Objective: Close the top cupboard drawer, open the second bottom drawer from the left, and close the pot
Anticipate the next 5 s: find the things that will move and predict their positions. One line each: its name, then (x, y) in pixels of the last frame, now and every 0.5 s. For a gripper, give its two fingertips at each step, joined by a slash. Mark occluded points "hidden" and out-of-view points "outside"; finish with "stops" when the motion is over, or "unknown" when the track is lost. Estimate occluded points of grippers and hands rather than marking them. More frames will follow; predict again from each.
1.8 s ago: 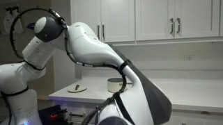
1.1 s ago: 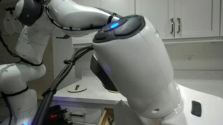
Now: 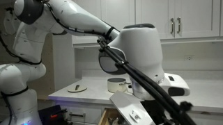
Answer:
gripper: outside/(147, 124) outside/(137, 120) (143, 116)/(127, 111) (127, 110)/(114, 107) (125, 112)/(112, 108) (121, 104)/(109, 103) (111, 93)/(101, 94) (107, 87)/(97, 88) (101, 87)/(91, 88) (92, 86)/(82, 87) (88, 83)/(79, 84)

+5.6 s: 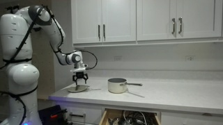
cream pot lid: (77, 89) (77, 89) (77, 89) (77, 89) (77, 89) (78, 89) (78, 89) (79, 88) (80, 85) (80, 84) (83, 79)
gripper: (86, 83)/(77, 84) (82, 85)/(74, 86) (83, 85)/(74, 86) (83, 86)/(74, 87) (82, 86)/(75, 87) (80, 87)/(78, 87) (80, 87)/(79, 87) (81, 86)/(80, 86) (82, 83)/(81, 84) (82, 83)/(82, 83) (85, 78)/(84, 78)

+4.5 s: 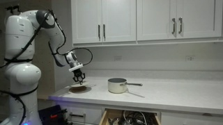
cream pot lid: (80, 84) (84, 78) (89, 74) (94, 73) (100, 73) (105, 74) (109, 75) (111, 77) (112, 78) (114, 78) (115, 78)
gripper: (83, 83)/(82, 83) (86, 77)/(85, 78) (91, 73)/(90, 74) (96, 72)/(95, 72) (104, 72)/(103, 72) (109, 72)/(108, 73) (111, 74)/(110, 75) (113, 76)/(112, 77) (114, 77)/(113, 77) (115, 77)/(114, 77) (117, 77)/(116, 77)

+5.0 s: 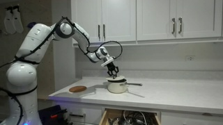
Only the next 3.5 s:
gripper: (117, 77)/(116, 77) (118, 77)/(117, 78) (118, 78)/(118, 79) (119, 78)/(119, 78) (120, 77)/(118, 78) (121, 73)/(115, 77) (120, 72)/(114, 75) (116, 66)/(109, 69)

